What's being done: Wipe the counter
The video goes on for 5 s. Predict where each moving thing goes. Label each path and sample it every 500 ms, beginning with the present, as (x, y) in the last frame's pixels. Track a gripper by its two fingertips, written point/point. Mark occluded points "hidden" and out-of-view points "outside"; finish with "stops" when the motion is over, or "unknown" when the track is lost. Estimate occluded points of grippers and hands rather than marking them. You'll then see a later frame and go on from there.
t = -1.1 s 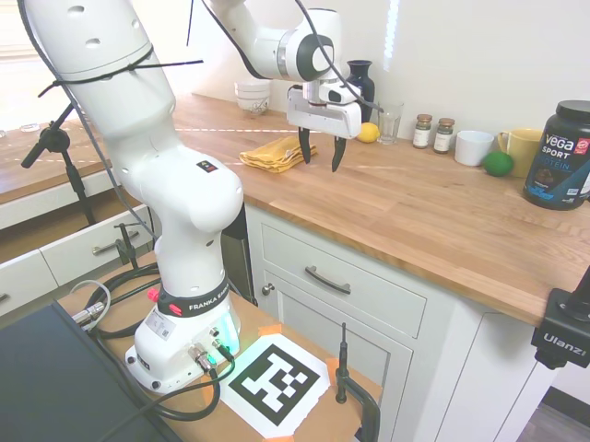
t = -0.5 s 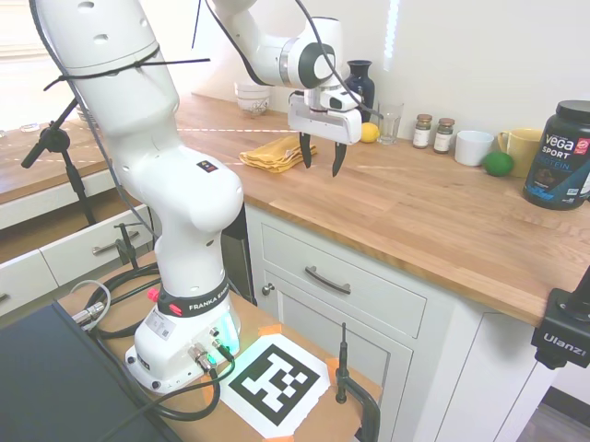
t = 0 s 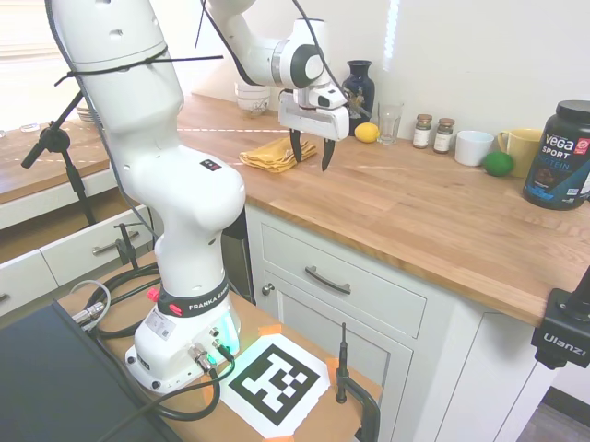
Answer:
yellow cloth: (278, 154) (278, 154) (280, 154) (282, 154) (286, 154) (289, 155) (299, 158) (332, 169) (381, 186) (415, 201) (383, 189)
robot gripper: (299, 162)/(324, 171) (275, 147)/(298, 155) (277, 149)/(298, 156) (279, 149)/(298, 156) (285, 150)/(297, 155) (290, 152)/(297, 155) (301, 155)/(308, 159) (333, 164)/(342, 168) (383, 178)/(395, 183) (417, 191)/(430, 197) (384, 180)/(396, 185)

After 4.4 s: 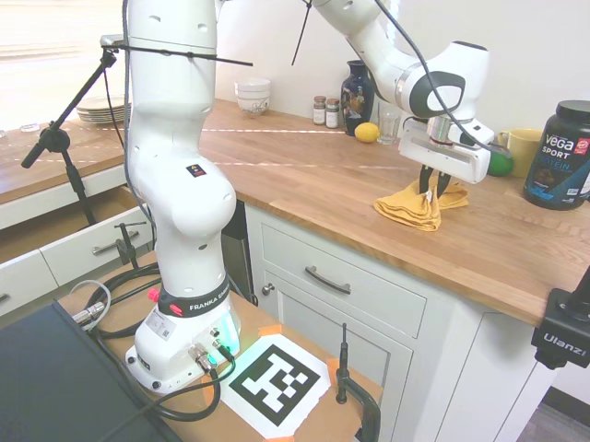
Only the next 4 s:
yellow cloth: (421, 203) (389, 192) (357, 180) (325, 168) (302, 160) (278, 152) stops
robot gripper: (423, 193)/(437, 199) (391, 182)/(403, 187) (358, 171)/(369, 176) (325, 160)/(335, 164) (301, 153)/(311, 156) (277, 146)/(288, 147) (278, 147)/(291, 149) (278, 147)/(294, 150) (278, 147)/(297, 151)

